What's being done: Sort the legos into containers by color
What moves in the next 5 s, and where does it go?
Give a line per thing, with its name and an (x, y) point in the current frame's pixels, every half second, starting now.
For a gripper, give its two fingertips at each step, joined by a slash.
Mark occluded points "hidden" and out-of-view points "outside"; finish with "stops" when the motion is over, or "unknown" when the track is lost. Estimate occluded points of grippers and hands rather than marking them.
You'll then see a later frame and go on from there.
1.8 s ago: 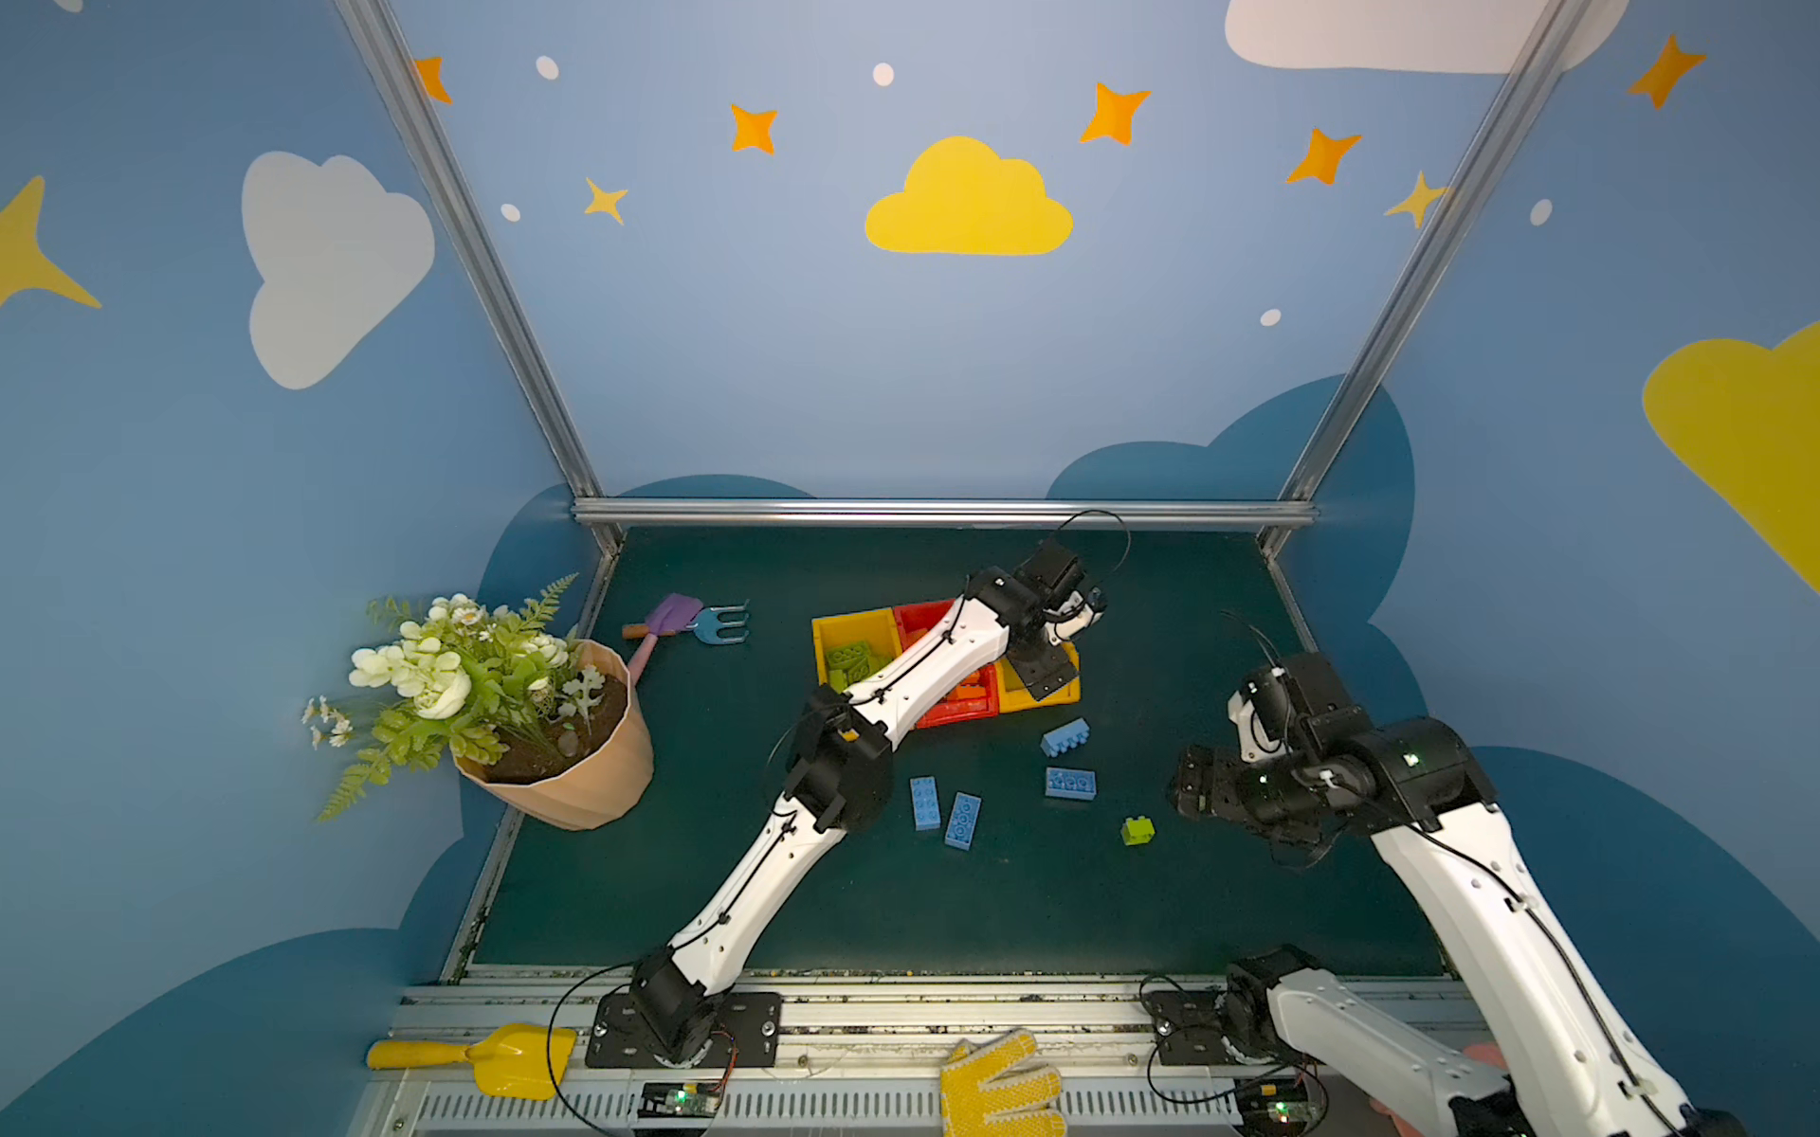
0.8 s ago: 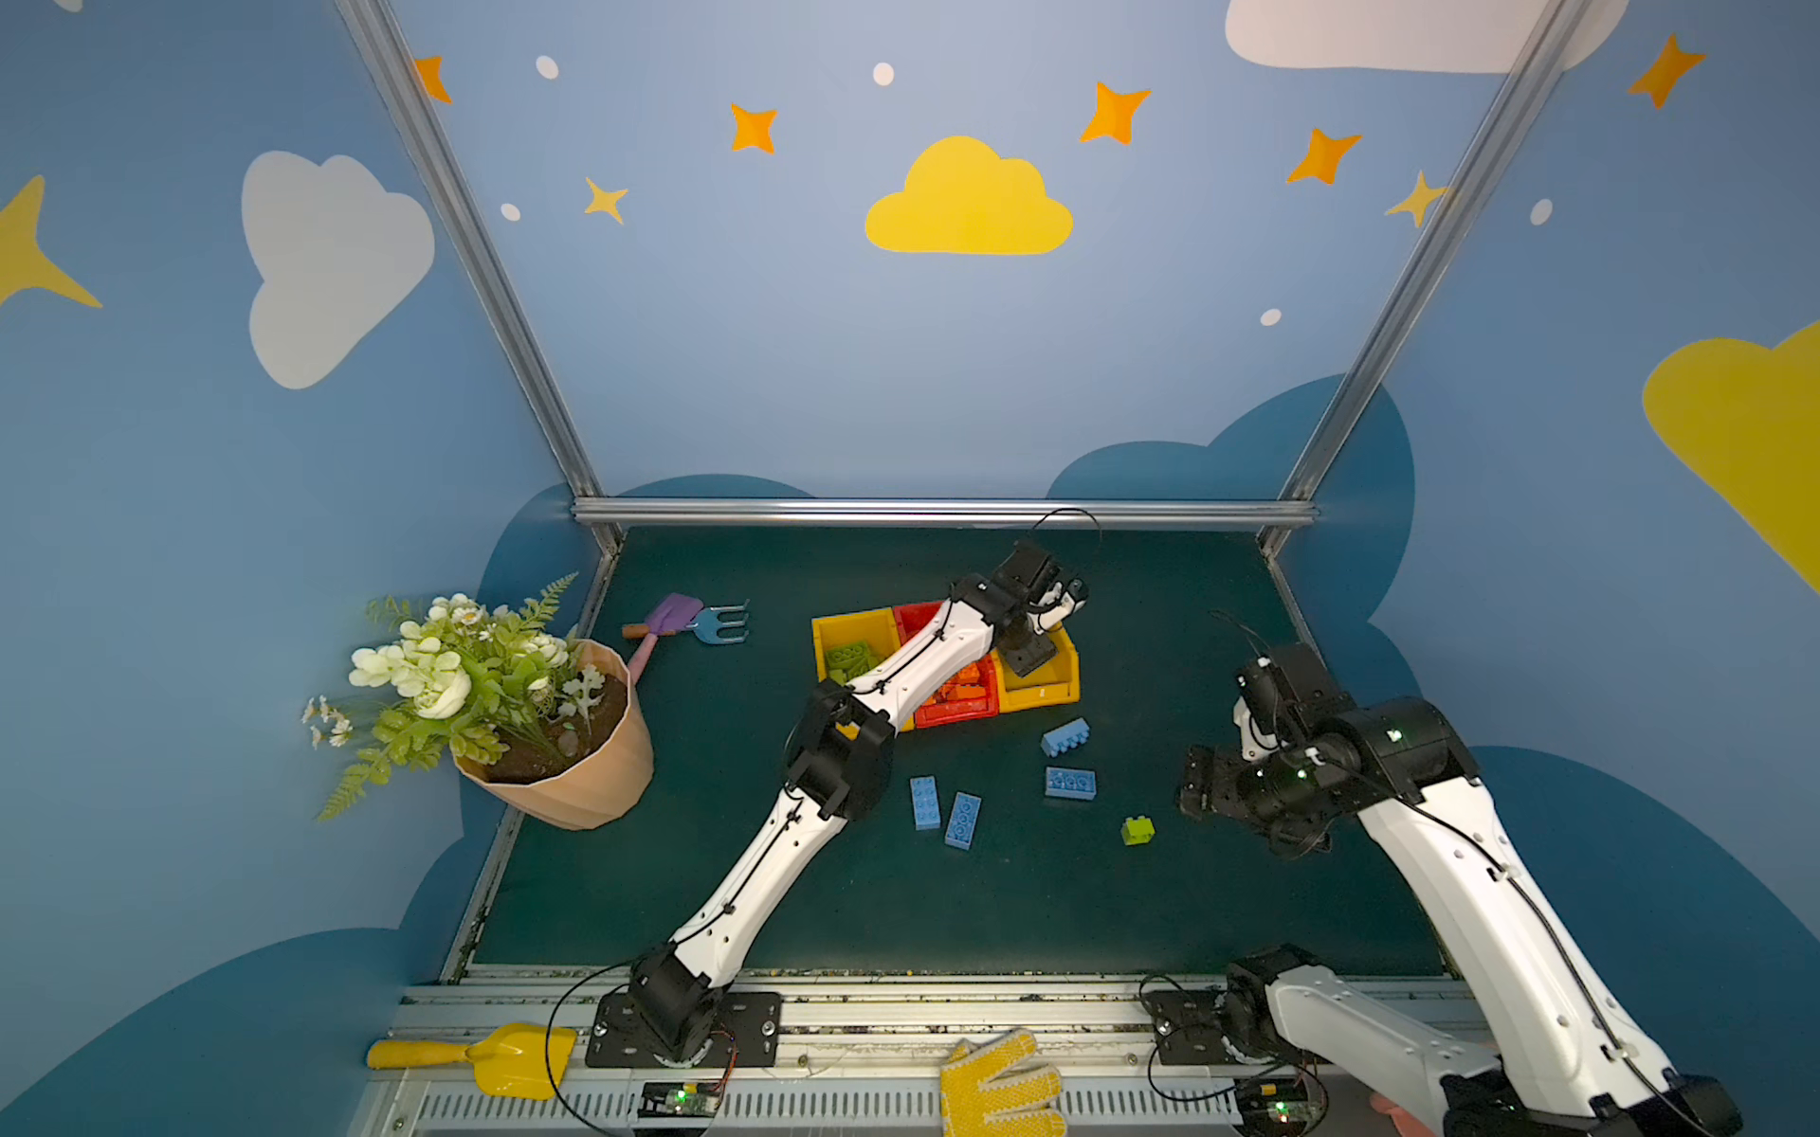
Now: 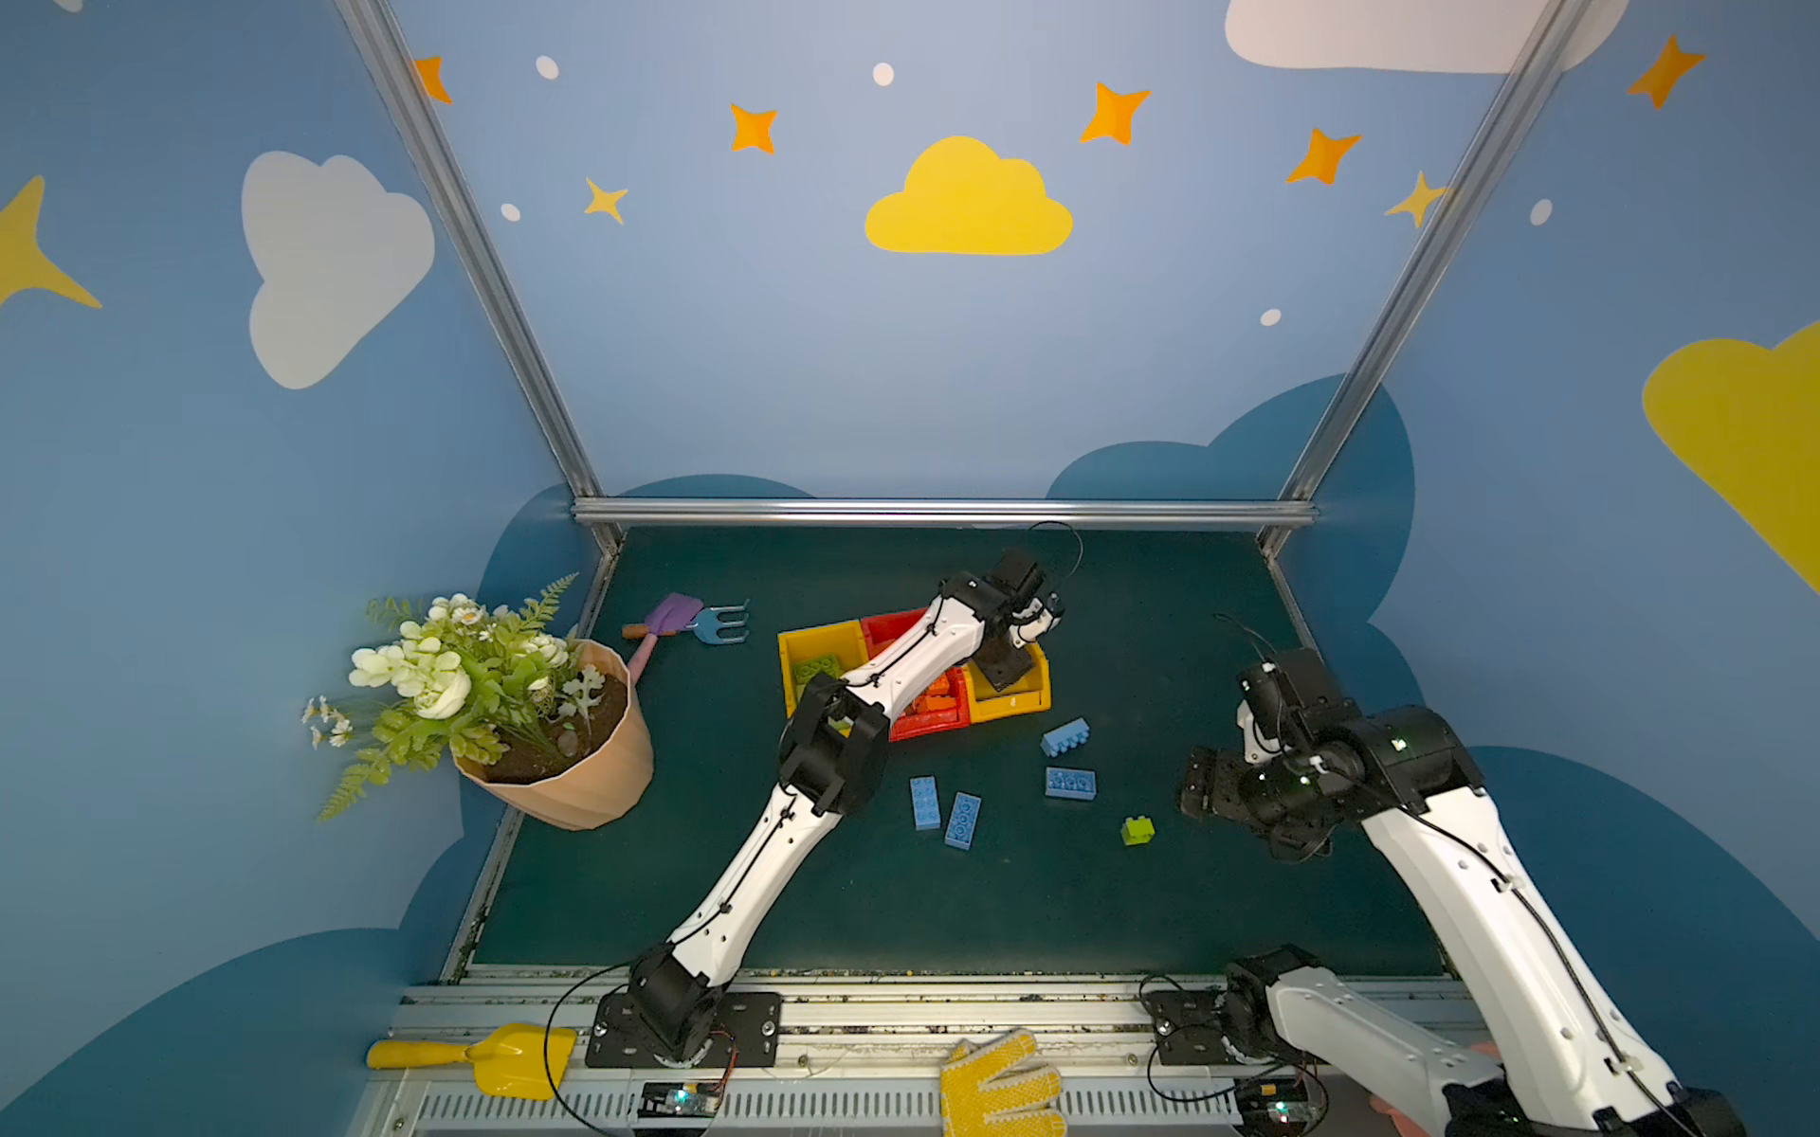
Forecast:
blue lego brick: (1064, 736) (1064, 736) (1064, 736) (1064, 736) (1064, 736) (1064, 736) (1064, 736) (1064, 734) (1051, 714) (1031, 681) (1011, 649)
robot's left gripper: (993, 647)/(1011, 676) (993, 660)/(1002, 672) (982, 627)/(992, 639) (883, 618)/(898, 626) (803, 666)/(820, 669) (791, 665)/(840, 670) (761, 685)/(834, 677) (743, 715)/(817, 703) (746, 727)/(820, 717) (737, 727)/(813, 721) (749, 740)/(822, 736)
robot's right gripper: (1181, 801)/(1261, 825) (1185, 803)/(1265, 831) (1175, 800)/(1251, 830) (1139, 778)/(1209, 802) (1100, 764)/(1166, 781) (1104, 773)/(1172, 789) (1066, 739)/(1126, 757) (1057, 731)/(1095, 750) (1049, 722)/(1080, 738) (1065, 739)/(1076, 744) (1019, 643)/(1031, 646)

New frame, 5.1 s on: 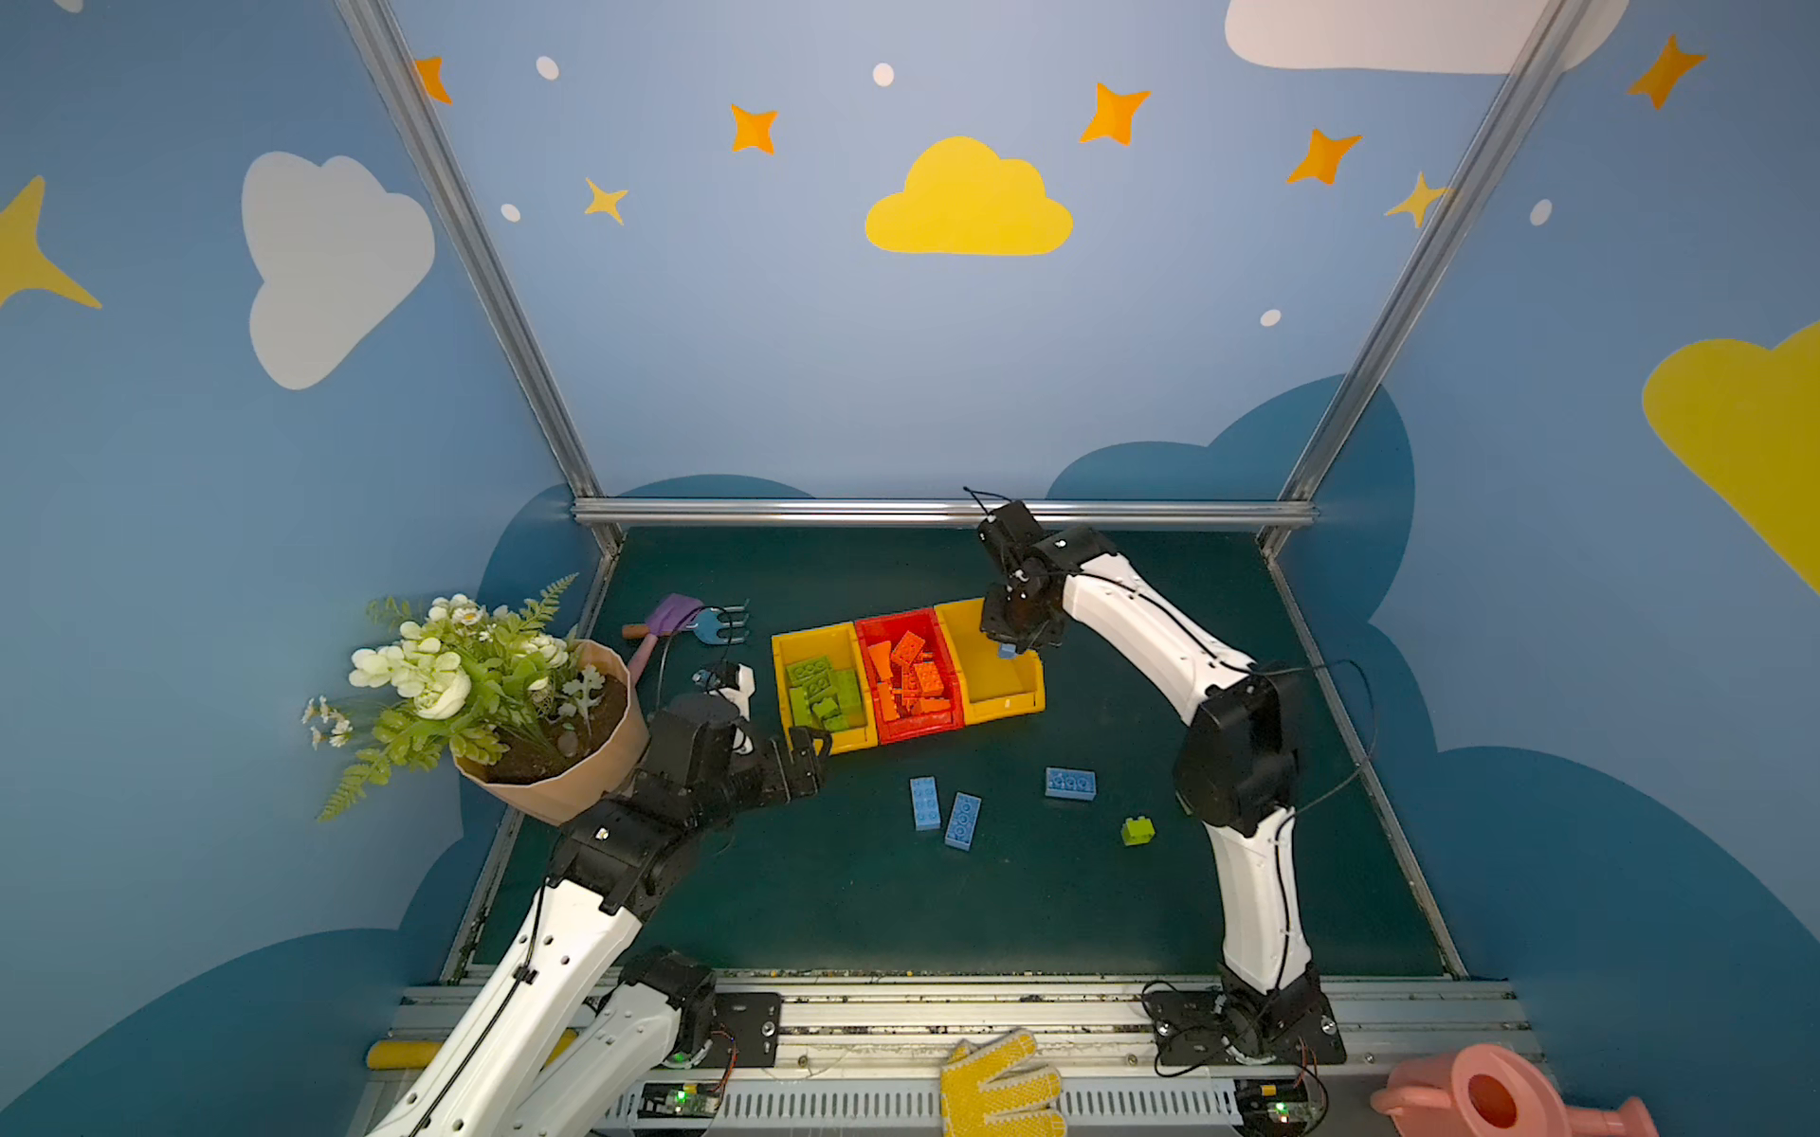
blue lego brick: (1069, 782) (1069, 782) (1069, 782) (1069, 782) (1063, 771) (1033, 720) (1002, 668) (981, 637) stops
robot's left gripper: (759, 747)/(829, 742) (786, 759)/(851, 754) (861, 767)/(923, 780) (907, 773)/(970, 801) (892, 766)/(957, 793) (888, 764)/(954, 790) (873, 761)/(941, 787) (836, 745)/(906, 767) (832, 772)/(900, 791) (825, 788)/(892, 800) (820, 790)/(887, 801)
robot's right gripper: (1003, 636)/(1015, 638) (973, 642)/(1016, 645) (1042, 737)/(1103, 738) (1040, 780)/(1102, 787) (1045, 786)/(1097, 791) (1033, 725)/(1073, 729) (978, 626)/(1015, 629) (964, 612)/(1014, 618) (974, 736)/(1022, 738) (940, 816)/(980, 815) (948, 815)/(984, 815)

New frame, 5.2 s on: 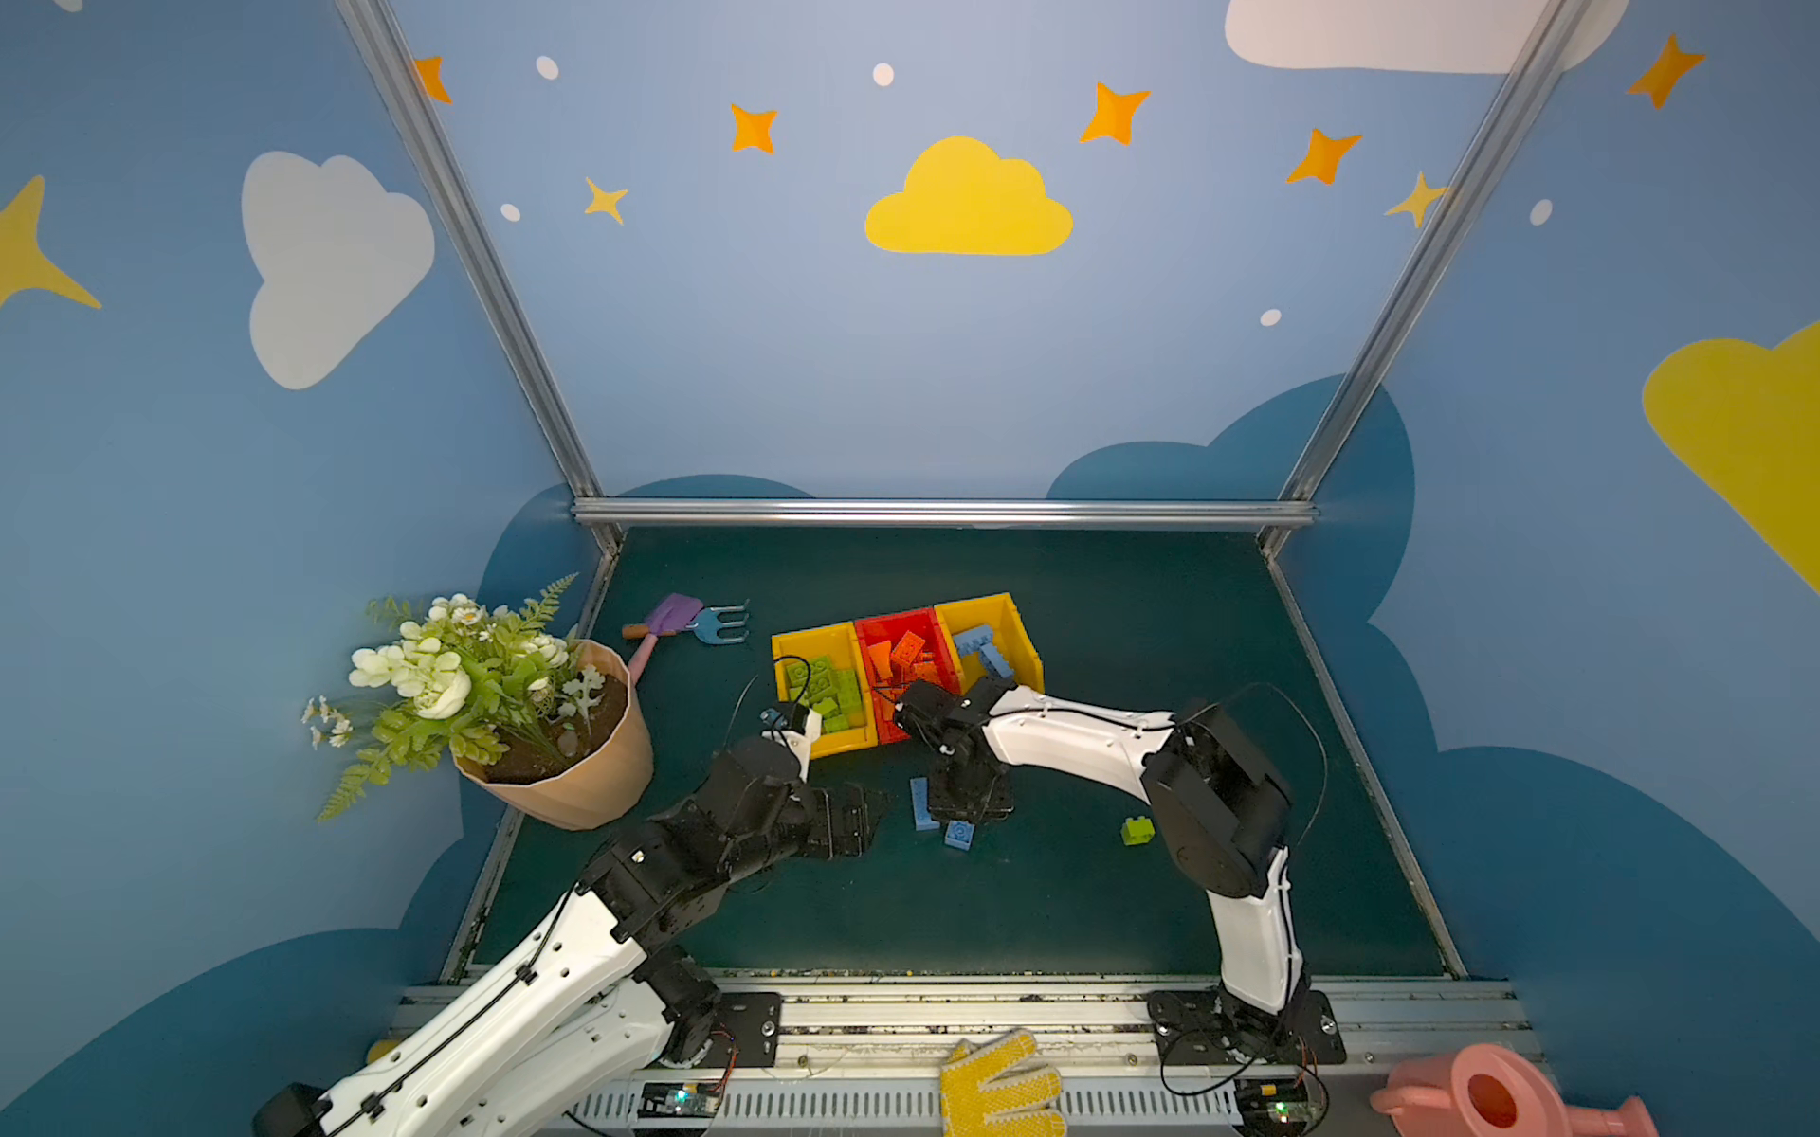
blue lego brick: (961, 821) (975, 747) (990, 672) (977, 664) (970, 668) (970, 668) hidden hidden hidden (970, 668) (970, 668)
blue lego brick: (924, 802) (924, 802) (924, 802) (924, 802) (924, 802) (929, 794) (953, 753) (976, 713) (981, 677) (988, 669) (998, 688)
robot's left gripper: (819, 791)/(887, 802) (846, 771)/(913, 785) (870, 738)/(938, 754) (851, 741)/(920, 755) (875, 784)/(942, 790) (907, 795)/(955, 793) (918, 799)/(934, 799) (960, 712)/(978, 715) (972, 641)/(989, 643) (969, 631)/(1008, 633) (930, 653)/(994, 654)
robot's right gripper: (950, 819)/(981, 820) (979, 757)/(998, 759) (995, 639)/(1014, 639) (972, 638)/(1019, 637) (1044, 673)/(1113, 675) (1105, 760)/(1177, 768) (1123, 776)/(1195, 784) (1130, 777)/(1203, 787) (1158, 780)/(1234, 797) (1164, 787)/(1242, 811) (1145, 821)/(1219, 843)

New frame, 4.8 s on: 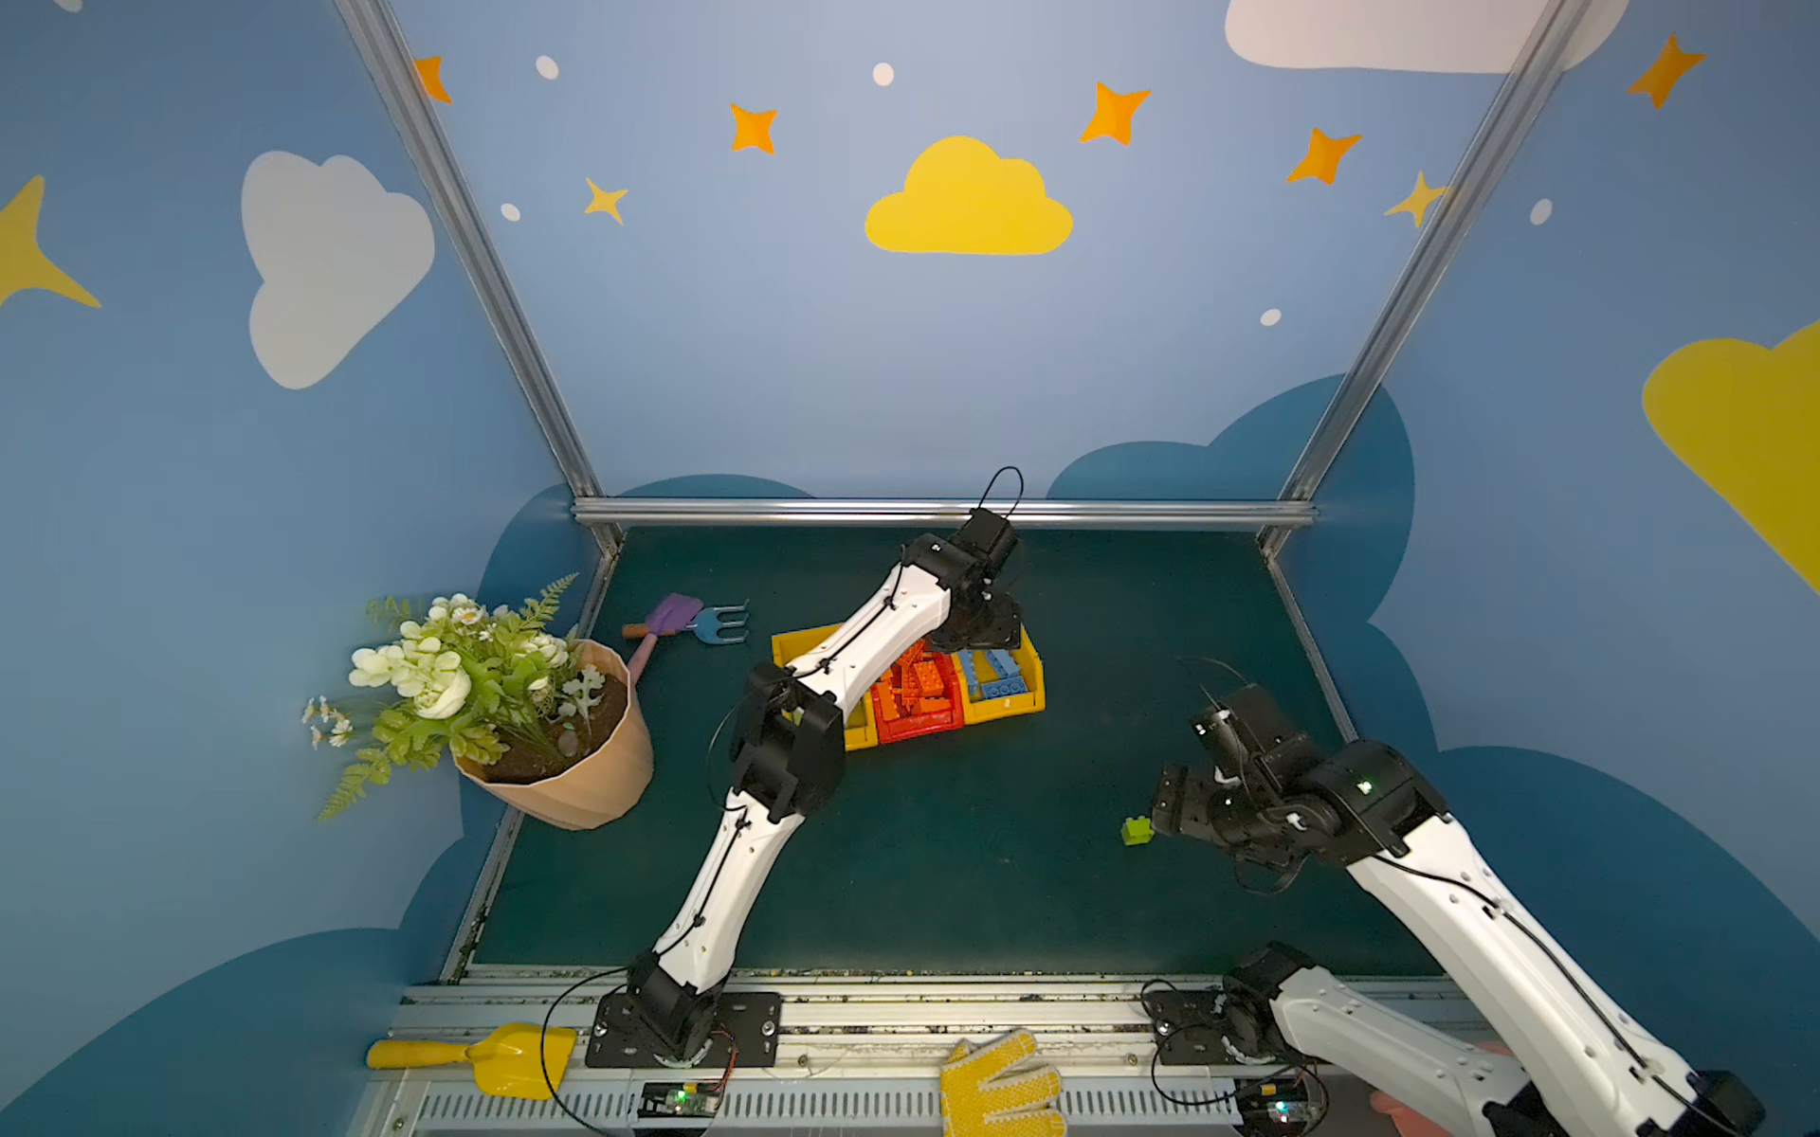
small green lego brick: (1137, 830) (1137, 830) (1131, 825) (1125, 821) (1120, 819) (1066, 762) (930, 698) (833, 687) (813, 692) hidden hidden
robot's left gripper: (961, 638)/(1011, 641) (869, 693)/(940, 687) (781, 775)/(853, 751) (767, 785)/(839, 759) (775, 767)/(849, 747) (763, 769)/(836, 745) (743, 787)/(815, 758) (719, 780)/(794, 755) (735, 767)/(807, 745) (907, 716)/(975, 728) (951, 720)/(1018, 739)
robot's right gripper: (1155, 810)/(1232, 833) (1134, 841)/(1203, 858) (1129, 828)/(1183, 842) (1115, 813)/(1154, 828) (1107, 810)/(1143, 823) (1071, 766)/(1089, 771) (898, 677)/(912, 679) (813, 680)/(832, 679) (854, 661)/(898, 658) (1138, 738)/(1189, 766) (1188, 777)/(1228, 816)

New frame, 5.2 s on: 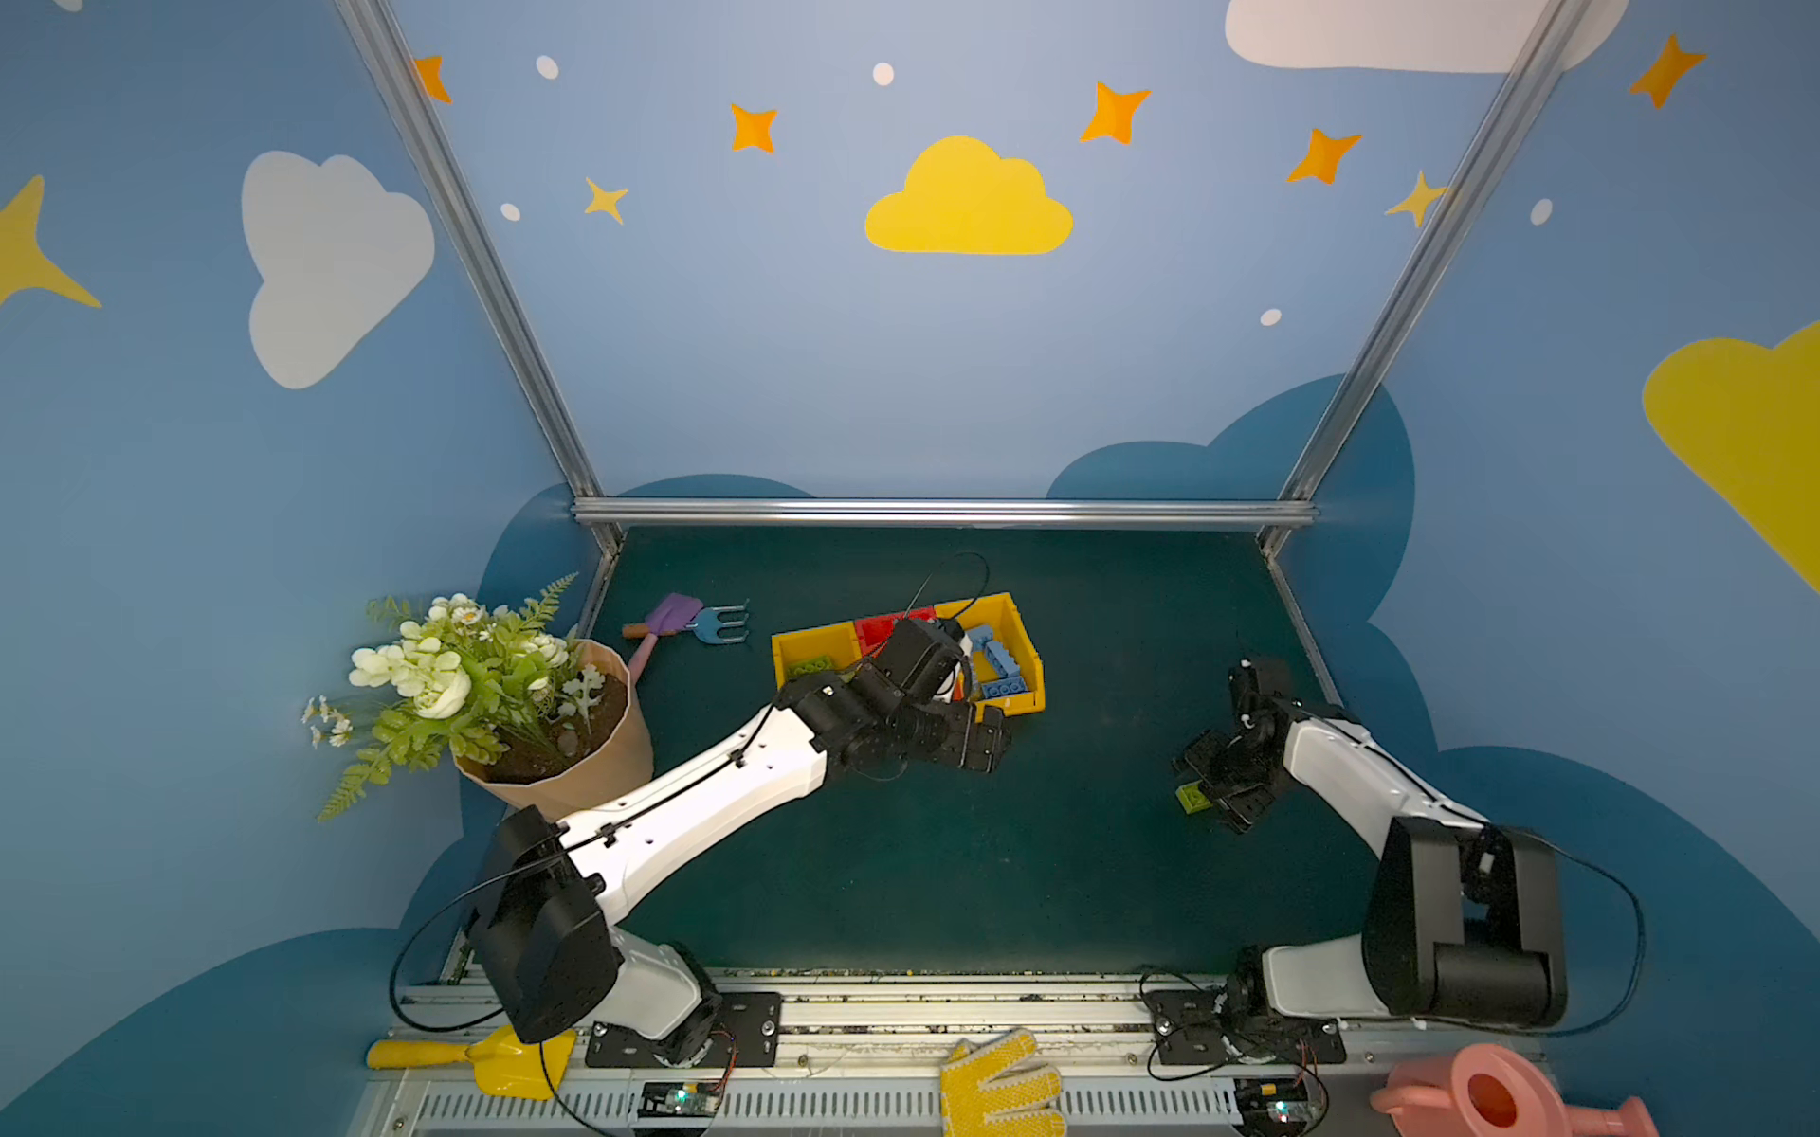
rectangular green lego brick: (1197, 796) (1169, 775) (1039, 713) (874, 677) (820, 677) stops
robot's left gripper: (940, 722)/(1007, 742) (913, 717)/(984, 735) (781, 768)/(855, 757) (716, 802)/(792, 776) (692, 804)/(770, 776) (655, 729)/(739, 711) (641, 718)/(716, 699) (657, 719)/(726, 704) (690, 687)/(755, 681) stops
robot's right gripper: (1181, 778)/(1218, 815) (1187, 777)/(1200, 790) (1033, 690)/(1048, 699) (829, 662)/(843, 665) (787, 645)/(831, 652) (949, 652)/(1003, 643) (1133, 709)/(1204, 699) (1164, 706)/(1231, 705) (1134, 689)/(1191, 678) (1142, 697)/(1200, 689) (1141, 696)/(1200, 691)

